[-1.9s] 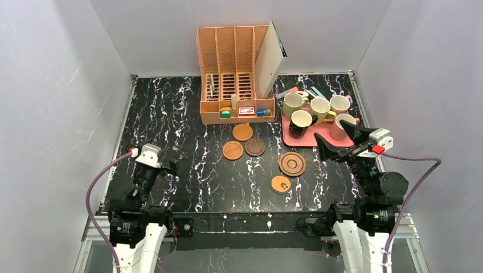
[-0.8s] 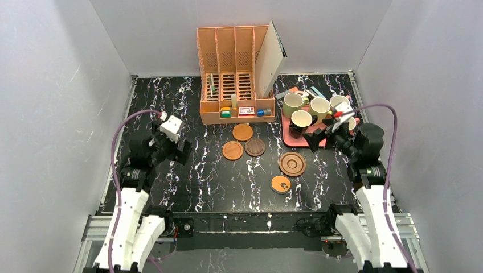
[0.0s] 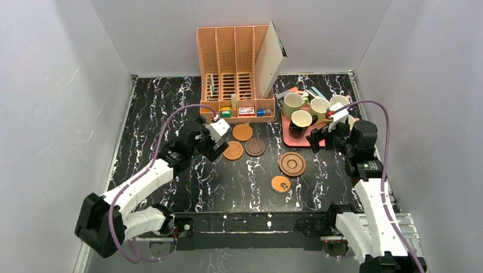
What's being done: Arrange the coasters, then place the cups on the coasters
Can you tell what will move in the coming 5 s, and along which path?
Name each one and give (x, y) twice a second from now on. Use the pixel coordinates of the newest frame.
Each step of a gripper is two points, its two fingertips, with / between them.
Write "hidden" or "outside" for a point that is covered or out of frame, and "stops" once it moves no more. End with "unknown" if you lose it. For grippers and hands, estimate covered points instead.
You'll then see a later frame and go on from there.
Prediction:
orange wooden coaster: (232, 150) (232, 150) (232, 150) (233, 151) (228, 149) (211, 146) (195, 144) hidden hidden (167, 112) hidden
left gripper: (214, 161)/(204, 151) (221, 157)/(211, 148) (225, 156)/(216, 147) (226, 158)/(217, 149) (222, 156)/(213, 146) (210, 152)/(201, 143) (193, 140)/(183, 133) (185, 118)/(174, 113) (180, 115)/(167, 111) (173, 114)/(160, 110) (177, 118)/(164, 114)

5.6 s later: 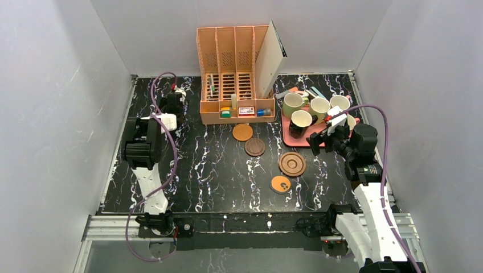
left gripper: (182, 123)/(170, 119) (184, 119)/(171, 115) (186, 115)/(173, 111) (182, 116)/(169, 111) (213, 138)/(202, 131) (244, 160)/(234, 150) (245, 149)/(236, 140) (245, 143)/(236, 135) (236, 147)/(227, 139) (224, 151)/(214, 142) (244, 141)/(235, 134)
right gripper: (306, 138)/(315, 155) (306, 138)/(315, 155) (306, 139)/(315, 155) (298, 140)/(308, 155) (290, 141)/(301, 155) (282, 142)/(294, 155) stops

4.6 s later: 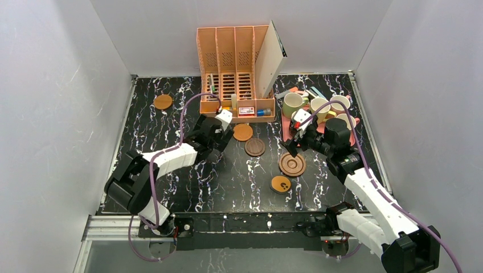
orange wooden coaster: (242, 132) (242, 132) (241, 134) (226, 141) (192, 141) (172, 131) (158, 129) stops
left gripper: (222, 151)/(213, 142) (244, 141)/(235, 133) (242, 141)/(233, 134) (225, 148)/(216, 140) (192, 146)/(182, 138) (173, 136)/(162, 131) (160, 133)/(149, 128) (159, 133)/(147, 128) (165, 136)/(154, 130) (195, 140)/(185, 131) (207, 149)/(197, 140)

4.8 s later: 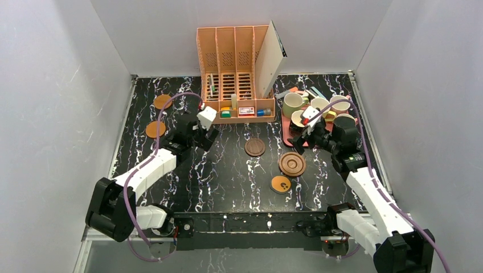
left gripper: (207, 150)/(197, 140) (206, 147)/(196, 138) (206, 145)/(195, 136) (185, 133)/(178, 119) (164, 121)/(160, 101) (163, 122)/(160, 102) (165, 124)/(161, 104) (165, 127)/(162, 106) (166, 129)/(163, 108) (166, 128)/(162, 106) (200, 138)/(195, 121)

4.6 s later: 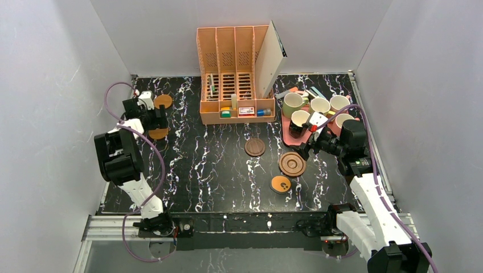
dark brown wooden coaster: (255, 147) (255, 147) (255, 147) (255, 148) (250, 150) (241, 155) (214, 161) (187, 164) (167, 164) (159, 166) (159, 166)
left gripper: (166, 127)/(162, 106) (205, 139)/(200, 123) (244, 151)/(238, 140) (254, 154)/(247, 145) (249, 157)/(241, 148) (237, 162)/(230, 152) (208, 168)/(200, 158) (181, 170)/(172, 160) (158, 169)/(148, 159) (145, 166)/(136, 157) (142, 163)/(133, 155)

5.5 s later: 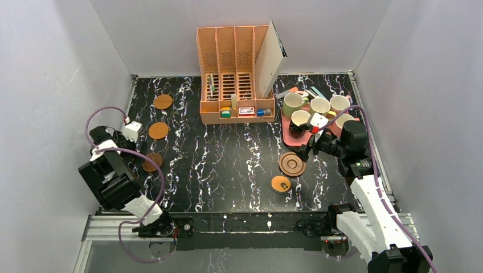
left gripper: (137, 159)/(128, 152) (136, 161)/(127, 153) (139, 164)/(129, 156) (141, 159)/(131, 147) (142, 153)/(132, 137) (147, 154)/(135, 138) (153, 157)/(138, 142) (156, 161)/(141, 145) (158, 165)/(146, 149) (156, 160)/(142, 144) (147, 155)/(137, 138)
right gripper: (291, 147)/(306, 161) (291, 147)/(306, 161) (291, 147)/(306, 161) (303, 147)/(317, 162) (318, 146)/(330, 162) (323, 147)/(334, 163) (327, 147)/(337, 164) stops

